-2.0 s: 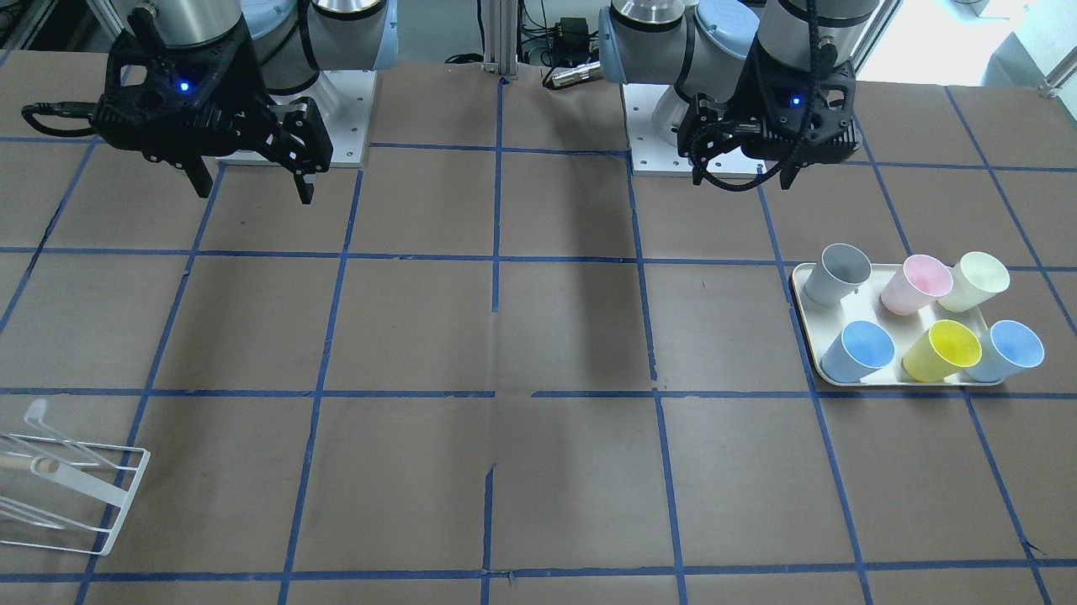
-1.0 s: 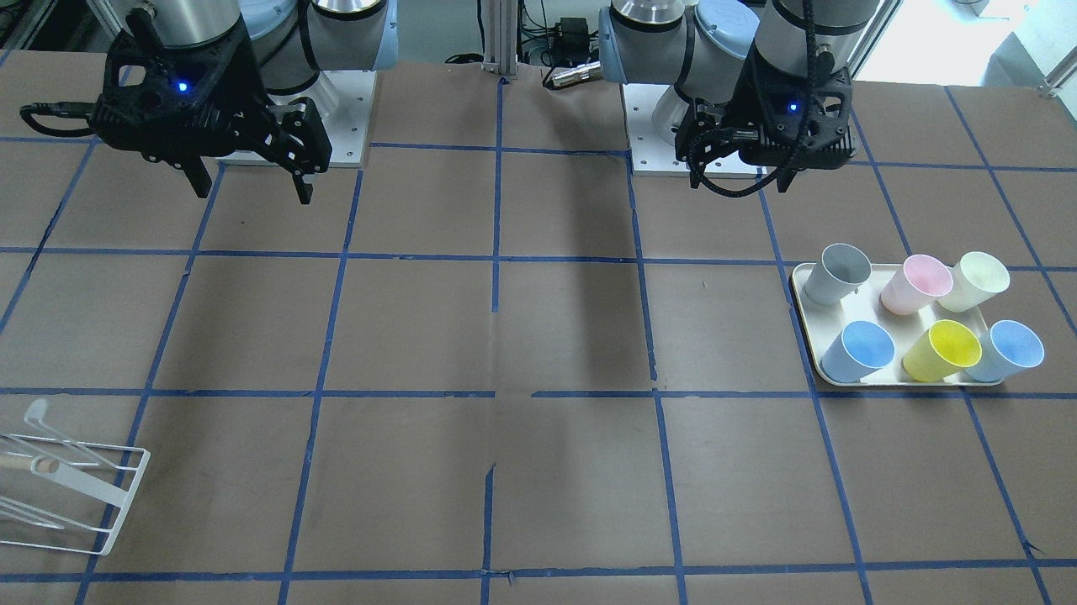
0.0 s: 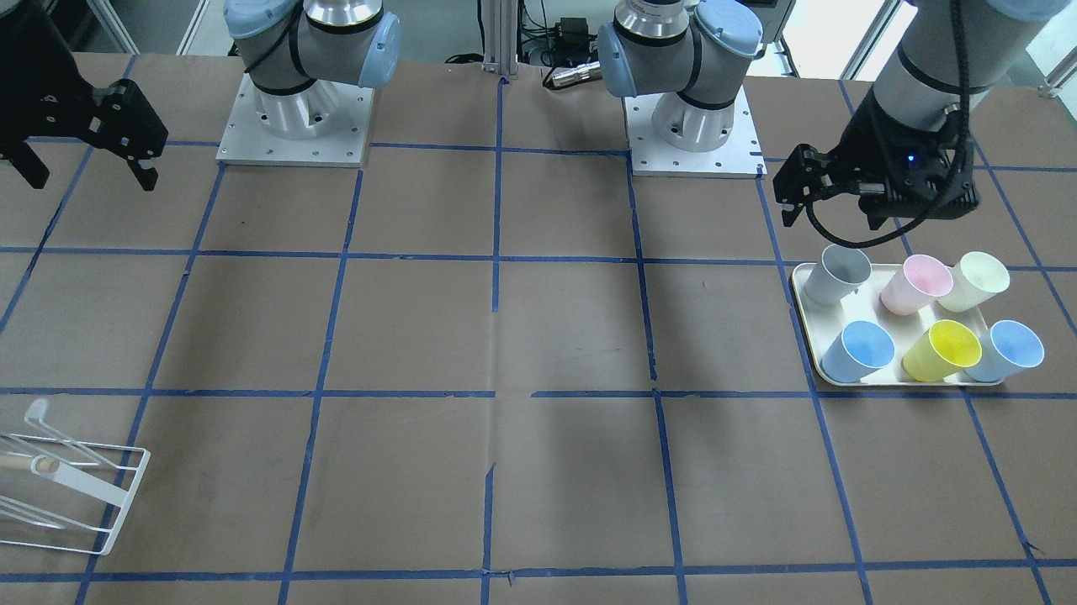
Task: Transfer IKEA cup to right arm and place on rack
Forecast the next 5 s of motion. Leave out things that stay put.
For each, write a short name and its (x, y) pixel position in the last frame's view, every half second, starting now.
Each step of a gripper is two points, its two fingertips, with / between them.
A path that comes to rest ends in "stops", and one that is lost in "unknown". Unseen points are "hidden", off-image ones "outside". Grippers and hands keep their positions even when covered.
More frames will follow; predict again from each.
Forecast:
light blue cup: (858, 351) (858, 351) (858, 351) (858, 351) (858, 351) (858, 351) (858, 351) (857, 350) (855, 349) (808, 316) (731, 264)
robot's left gripper: (868, 225)/(790, 222) (894, 240)/(817, 236) (914, 249)/(838, 241) (976, 296)/(902, 278) (992, 353)/(922, 324) (966, 378)/(904, 343) (938, 387)/(882, 351) (909, 385)/(877, 364) (884, 373)/(881, 371) (872, 339)/(870, 337) (791, 273)/(791, 272)
robot's right gripper: (145, 185)/(44, 183) (62, 165)/outside outside (46, 140)/outside (107, 127)/(94, 162) (134, 86)/(157, 127) (128, 56)/(177, 88) (191, 53)/(227, 80) (301, 54)/(321, 92) (397, 57)/(408, 101) (417, 43)/(425, 94)

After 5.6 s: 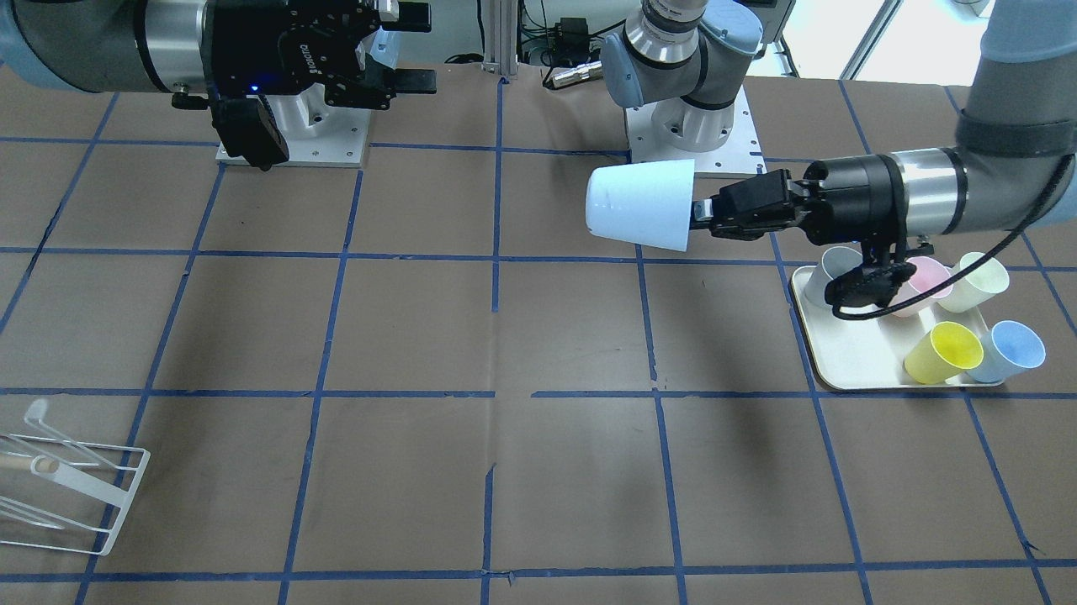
light blue cup: (641, 203) (591, 178) (541, 153) (501, 132) (500, 129) stops
robot's left gripper: (667, 219)/(667, 218) (570, 205)/(570, 204) (531, 173)/(531, 172) (524, 148)/(524, 147) (523, 146)/(523, 145) (523, 145)/(523, 144) stops
robot's right gripper: (429, 22)/(434, 79) (428, 31)/(436, 88) (421, 62)/(434, 114) (418, 86)/(432, 136) (434, 79)/(444, 130) (447, 82)/(457, 133) (451, 86)/(460, 133) (462, 85)/(469, 131) (464, 94)/(472, 138) stops

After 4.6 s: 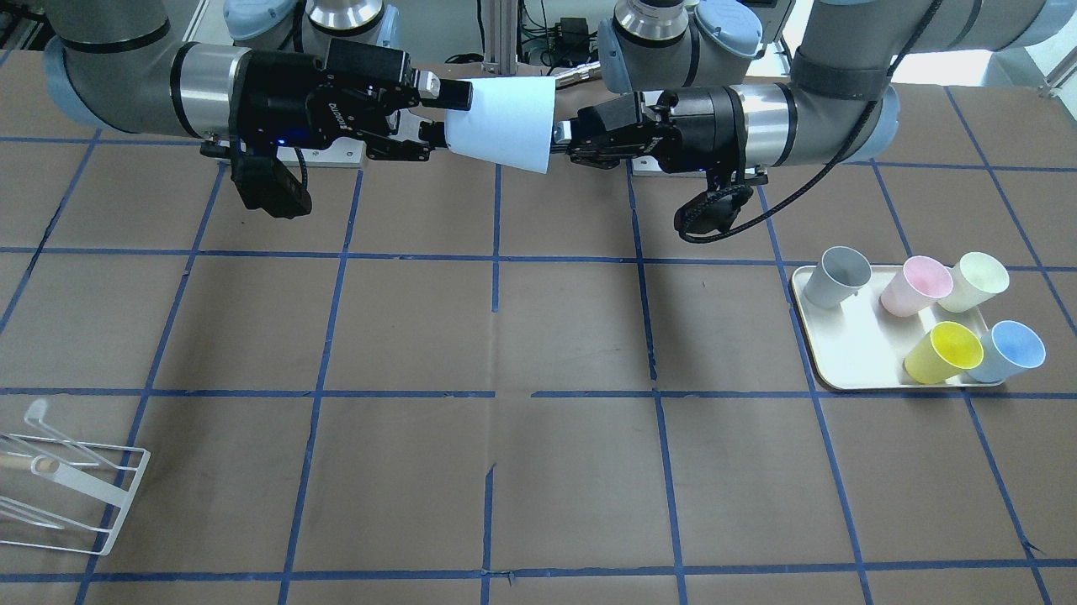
light blue cup: (501, 121) (501, 121) (501, 116) (501, 110) (480, 130) (422, 195) (320, 260) (199, 323) (80, 385) (34, 414) (40, 420)
robot's left gripper: (523, 141)/(523, 140) (526, 150)/(531, 134) (592, 178)/(613, 154) (647, 168)/(651, 138) (716, 183)/(677, 171) (740, 197)/(678, 199) (750, 213)/(681, 218) (770, 210)/(698, 216) stops
robot's right gripper: (470, 98)/(475, 134) (470, 97)/(475, 134) (469, 94)/(474, 131) (471, 83)/(472, 125) (454, 114)/(436, 149) (404, 185)/(370, 210) (305, 247)/(260, 263) (165, 311)/(104, 316) (52, 368)/outside (47, 394)/outside (38, 396)/outside

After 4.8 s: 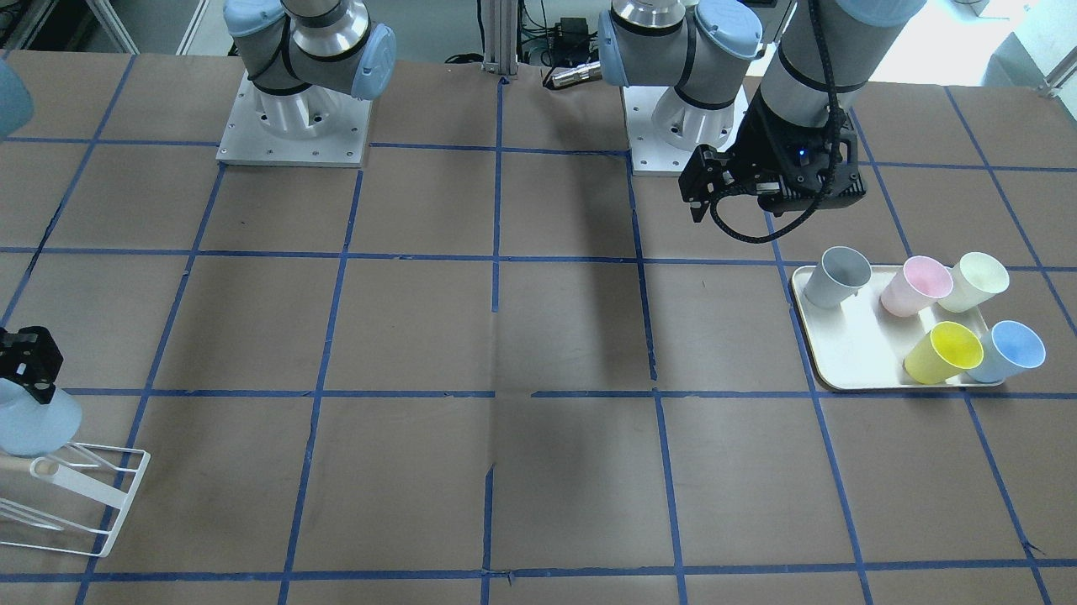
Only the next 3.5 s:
light blue cup: (34, 418) (47, 421) (59, 423) stops
robot's right gripper: (41, 396)/outside (40, 397)/outside (52, 394)/outside (59, 381)/outside (154, 302)/(57, 313) (273, 231)/(179, 245) (308, 201)/(217, 208) (308, 196)/(217, 198)

